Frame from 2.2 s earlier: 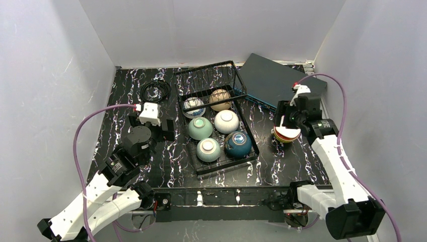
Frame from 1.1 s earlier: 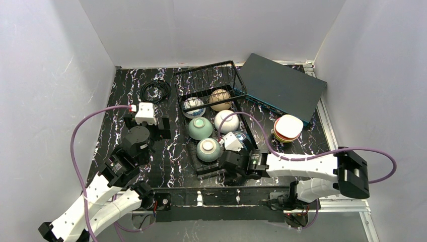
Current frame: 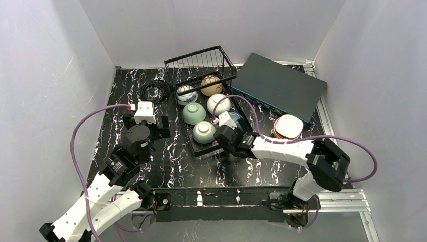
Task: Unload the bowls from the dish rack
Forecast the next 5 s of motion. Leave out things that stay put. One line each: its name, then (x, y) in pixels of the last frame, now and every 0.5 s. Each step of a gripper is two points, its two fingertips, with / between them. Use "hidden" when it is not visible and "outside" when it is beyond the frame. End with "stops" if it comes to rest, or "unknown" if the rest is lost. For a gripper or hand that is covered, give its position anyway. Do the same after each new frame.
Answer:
black wire dish rack: (207, 102) (204, 95) stops
dark blue bowl with tan interior: (234, 122) (230, 116) hidden hidden (230, 113) (230, 113) (230, 113) (228, 111) stops
white bowl: (219, 104) (215, 99) (215, 98) (215, 98) (215, 98) (215, 98) (214, 98) (212, 96) stops
green bowl: (194, 113) (191, 107) stops
pale green bowl with cream foot: (204, 132) (202, 126) stops
blue-and-white patterned bowl: (187, 95) (184, 90) stops
tan bowl: (211, 86) (208, 81) stops
robot's left gripper: (142, 118)/(165, 119) (144, 118)/(167, 119) (149, 118)/(172, 121) (149, 126)/(171, 128) (148, 127)/(170, 128) stops
robot's right gripper: (230, 142)/(246, 132) (226, 133)/(243, 124) (219, 117)/(237, 108) (215, 115)/(231, 104) (218, 121)/(231, 108) (219, 123)/(229, 109) (219, 123)/(228, 108) (222, 122)/(230, 108) (222, 121)/(231, 108) (221, 120)/(231, 107) (220, 120)/(228, 104)

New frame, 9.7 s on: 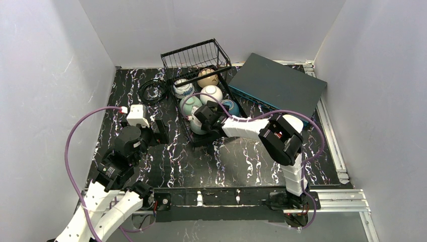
robot's right gripper: (223, 122)/(227, 106) (221, 120)/(225, 104) (220, 118)/(224, 104) (220, 118)/(225, 103) (221, 118)/(226, 103) (221, 118)/(225, 103) (220, 117)/(224, 102) (221, 117)/(224, 102) (222, 111)/(227, 96) stops

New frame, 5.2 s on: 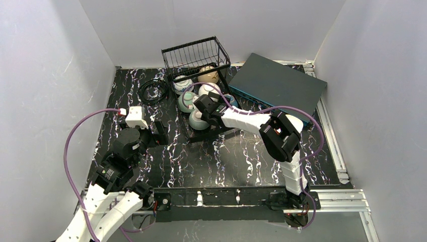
dark blue bowl with tan interior: (228, 104) (227, 104) (227, 104) (226, 104) hidden hidden (232, 100) (226, 105) (216, 109) (211, 110) (208, 111)
robot's left gripper: (145, 127)/(166, 127) (145, 127)/(166, 127) (145, 127)/(167, 127) (145, 127)/(167, 127) (145, 127)/(166, 127) (146, 126)/(167, 127) (159, 125)/(179, 128) (175, 123)/(192, 123) (184, 120)/(200, 118) (193, 118)/(205, 114) (200, 116)/(203, 114)
robot's right gripper: (222, 115)/(228, 99) (221, 114)/(227, 99) (222, 114)/(227, 99) (221, 114)/(227, 99) (218, 115)/(225, 100) (215, 111)/(226, 97) (225, 103)/(240, 96) (223, 107)/(236, 106) (216, 108)/(226, 110) (215, 109)/(222, 111) (214, 110)/(218, 112)

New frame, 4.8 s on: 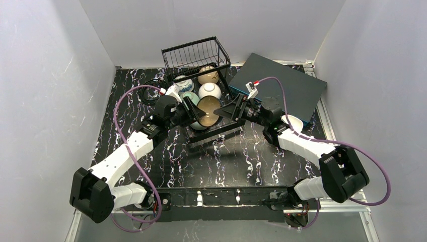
dark blue bowl with tan interior: (209, 111) (205, 111) (198, 117) (181, 123) (159, 119) (150, 117) (146, 116) (146, 116) (146, 116) hidden hidden
robot's left gripper: (198, 116)/(204, 114) (200, 115)/(201, 115) (191, 121)/(191, 120) (172, 129)/(173, 128) (152, 128)/(153, 127) (141, 132)/(142, 131) (139, 127)/(139, 127) (135, 128)/(143, 120) (129, 121)/(143, 109) (140, 111)/(159, 104) (144, 118)/(165, 116)
robot's right gripper: (214, 110)/(220, 113) (213, 111)/(216, 113) (212, 114)/(218, 114) (228, 111)/(242, 108) (247, 111)/(265, 107) (249, 116)/(268, 112) (247, 118)/(265, 114) (242, 120)/(260, 116) (233, 125)/(248, 124) (225, 120)/(240, 121) (218, 109)/(232, 113)

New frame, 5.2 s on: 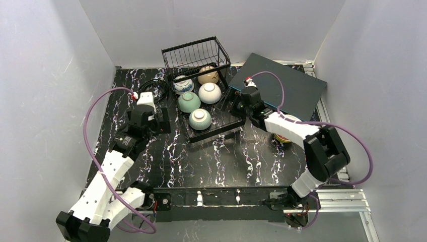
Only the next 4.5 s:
robot's right gripper: (216, 105)/(230, 111) (211, 98)/(224, 108) (210, 91)/(221, 103) (208, 88)/(217, 101) (209, 88)/(218, 101) (210, 87)/(218, 101) (209, 85)/(215, 98) (209, 87)/(215, 98) (211, 88)/(215, 99) (213, 91)/(218, 101)

